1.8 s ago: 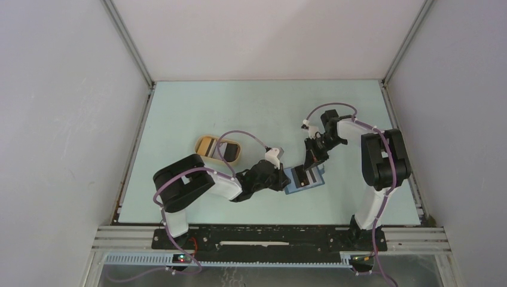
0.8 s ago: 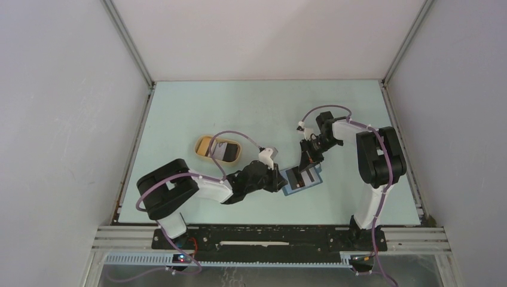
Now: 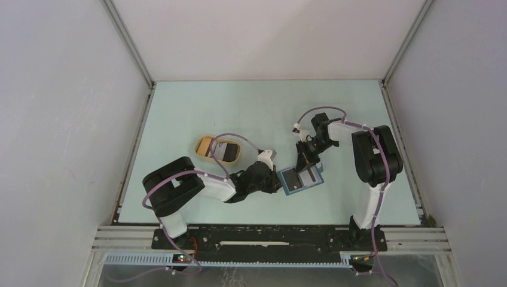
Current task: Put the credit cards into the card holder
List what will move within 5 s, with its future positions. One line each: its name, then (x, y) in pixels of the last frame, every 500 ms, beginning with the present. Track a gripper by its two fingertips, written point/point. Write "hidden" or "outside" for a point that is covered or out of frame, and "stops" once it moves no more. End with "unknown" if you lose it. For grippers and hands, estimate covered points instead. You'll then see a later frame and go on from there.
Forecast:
robot's left gripper: (282, 184)/(282, 184) (281, 184)/(281, 184) (274, 182)/(274, 182) (259, 170)/(262, 171) (243, 160)/(256, 166) (242, 163)/(259, 171) (253, 166)/(267, 175) (254, 166)/(268, 175) (256, 169)/(269, 177) stops
robot's right gripper: (296, 173)/(296, 173) (296, 172)/(296, 172) (295, 173)/(297, 173) (294, 165)/(298, 163) (301, 153)/(304, 147) (298, 179)/(294, 159) (300, 188)/(296, 168) stops

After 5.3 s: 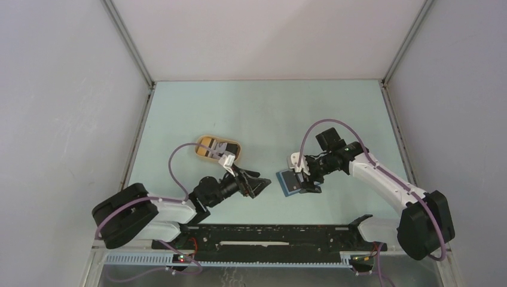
robot's left gripper: (260, 173)/(270, 179) (274, 176)/(278, 176) (281, 176)/(283, 176) (283, 179)/(286, 179) (283, 181)/(287, 180) (283, 181)/(286, 181) (284, 179)/(288, 179) (285, 179)/(288, 179) (285, 179)/(288, 179) (284, 178)/(288, 177) (278, 174)/(282, 174)

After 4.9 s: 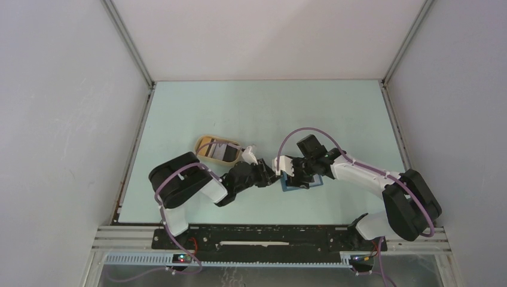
robot's left gripper: (278, 175)/(282, 175) (278, 173)/(282, 173) (282, 169)/(285, 168) (285, 168)/(288, 168) (286, 168)/(289, 168) (285, 169)/(289, 168) (283, 169)/(288, 168) (279, 170)/(283, 169) (280, 168)/(285, 168) (283, 170)/(286, 169) (285, 168)/(289, 168)

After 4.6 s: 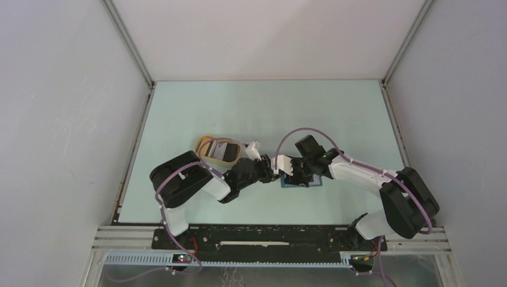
robot's left gripper: (283, 170)/(287, 170) (286, 168)/(290, 167) (284, 166)/(288, 165) (284, 164)/(288, 163) (285, 164)/(289, 163) (285, 165)/(289, 165) (289, 166)/(293, 166) (296, 168)/(299, 168) (309, 172)/(313, 172) (308, 172)/(311, 172) (303, 171)/(307, 172)
robot's right gripper: (294, 183)/(293, 171) (294, 183)/(293, 171) (294, 183)/(293, 171) (294, 183)/(293, 171) (294, 183)/(293, 171) (294, 183)/(293, 171) (294, 184)/(294, 170) (305, 176)/(307, 159) (309, 164)/(314, 152) (310, 157)/(310, 157) (311, 165)/(311, 165)

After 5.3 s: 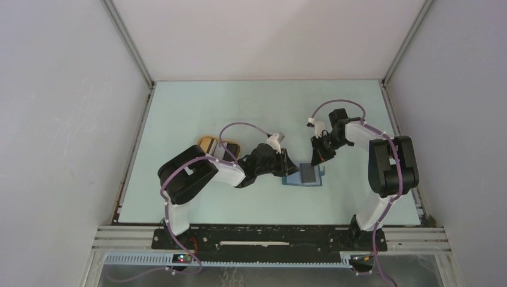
robot's left gripper: (295, 169)/(298, 169) (292, 171)/(294, 171) (289, 169)/(292, 169) (285, 169)/(288, 170) (284, 168)/(287, 169) (256, 153)/(264, 155) (208, 137)/(231, 142) (211, 138)/(228, 147) (214, 138)/(228, 147) (213, 137)/(226, 146) (211, 139)/(221, 145)
robot's right gripper: (312, 165)/(312, 165) (312, 166)/(312, 166) (310, 168)/(310, 168) (308, 169)/(308, 169) (307, 167)/(307, 167) (306, 162)/(306, 161) (292, 161)/(297, 144) (294, 165)/(297, 152) stops

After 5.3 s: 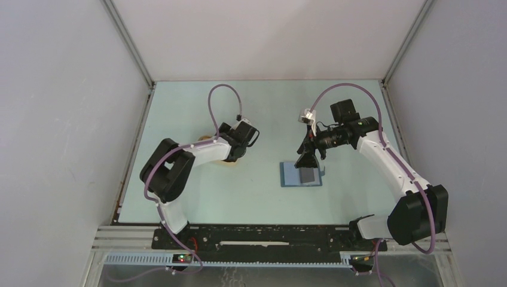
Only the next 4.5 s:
robot's left gripper: (210, 140)/(221, 147) (209, 142)/(216, 146) (212, 141)/(217, 144) (214, 141)/(216, 142) (215, 142)/(219, 144) (219, 144)/(219, 144) (216, 143)/(217, 143) (213, 144)/(218, 144) stops

